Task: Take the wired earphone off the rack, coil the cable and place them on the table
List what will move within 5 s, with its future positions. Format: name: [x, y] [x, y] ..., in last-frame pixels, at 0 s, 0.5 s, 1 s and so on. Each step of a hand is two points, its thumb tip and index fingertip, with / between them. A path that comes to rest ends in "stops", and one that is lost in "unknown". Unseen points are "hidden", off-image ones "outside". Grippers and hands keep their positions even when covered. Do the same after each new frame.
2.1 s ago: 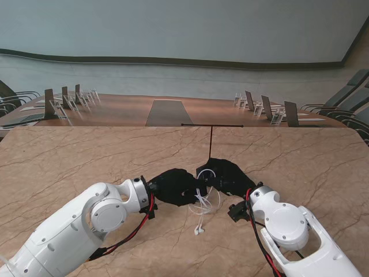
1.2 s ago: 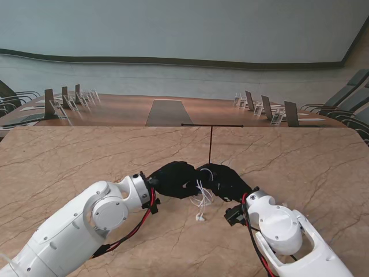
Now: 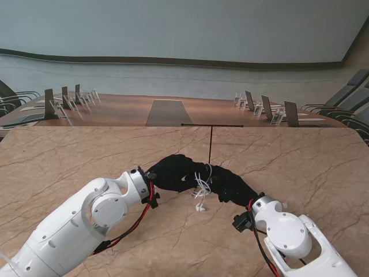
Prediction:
white wired earphones: [202, 187] [202, 189] [202, 189] [202, 191] [201, 194] [200, 197] [200, 197] [199, 196] [199, 197] [199, 199] [198, 201]
left black-gloved robot hand: [199, 182]/[205, 173] [200, 183]/[205, 175] [199, 186]/[205, 177] [199, 188]/[205, 180] [199, 190]/[204, 182] [198, 191]/[204, 184] [198, 191]/[204, 184] [197, 190]/[204, 182] [198, 192]/[204, 185] stops

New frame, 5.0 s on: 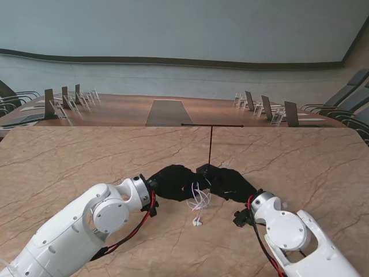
white wired earphones: [198, 201] [198, 200] [196, 198] [194, 197] [188, 199] [188, 198] [191, 196] [193, 190] [197, 184] [201, 181] [203, 179]
left black-gloved robot hand: [198, 193]/[204, 186] [197, 191]/[203, 185] [195, 191]/[201, 185] [192, 191]/[198, 186] [187, 191]/[193, 187] [185, 189]/[191, 186] [187, 188]/[194, 182] [190, 182]/[196, 177] [196, 176]/[202, 170] [203, 172]/[208, 165] [204, 174]/[210, 166]
right black-gloved robot hand: [208, 188]/[204, 177] [206, 191]/[202, 179] [209, 189]/[206, 177] [212, 188]/[211, 176] [215, 190]/[216, 178] [215, 195]/[214, 181] [213, 199]/[212, 190] [212, 207]/[211, 200] [206, 210]/[205, 202] [197, 206]/[194, 197] [196, 203]/[197, 188]

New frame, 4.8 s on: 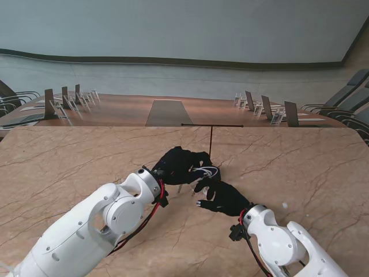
left black-gloved robot hand: [204, 173]/[210, 166] [204, 174]/[210, 167] [205, 175]/[211, 167] [204, 175]/[210, 167] [203, 174]/[209, 166] [202, 173]/[208, 166] [200, 171]/[206, 164] [199, 169]/[204, 161] [197, 167]/[202, 160] [196, 168]/[201, 160] [194, 170]/[199, 162]
right black-gloved robot hand: [197, 203]/[195, 190] [193, 203]/[200, 185] [189, 199]/[198, 185] [190, 198]/[192, 190] [190, 200]/[191, 193] [190, 201]/[189, 195] [193, 206]/[192, 200] [196, 211]/[195, 205] [199, 215]/[197, 209] [201, 221]/[200, 205] [210, 218]/[207, 195]

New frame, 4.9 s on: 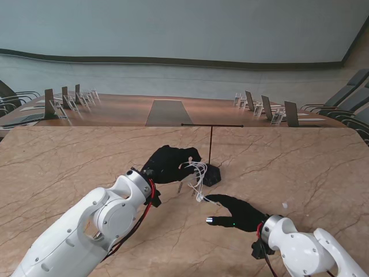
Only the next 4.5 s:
white wired earphones: [198, 179] [195, 183] [210, 202] [208, 205] [206, 209] [203, 211] stops
left black-gloved robot hand: [194, 169]/[199, 161] [194, 174]/[199, 166] [211, 196]/[216, 187] [205, 199]/[208, 189] [199, 201]/[200, 191] [193, 202]/[192, 190] [187, 201]/[183, 184] [180, 200]/[173, 178] [174, 209]/[169, 188] [173, 218]/[168, 196]
right black-gloved robot hand: [206, 220]/[204, 198] [223, 209]/[223, 184] [228, 204]/[228, 179] [226, 201]/[226, 179] [223, 199]/[224, 179] [221, 199]/[222, 181] [220, 199]/[221, 182] [220, 200]/[220, 183] [217, 205]/[219, 188] [216, 210]/[217, 193]

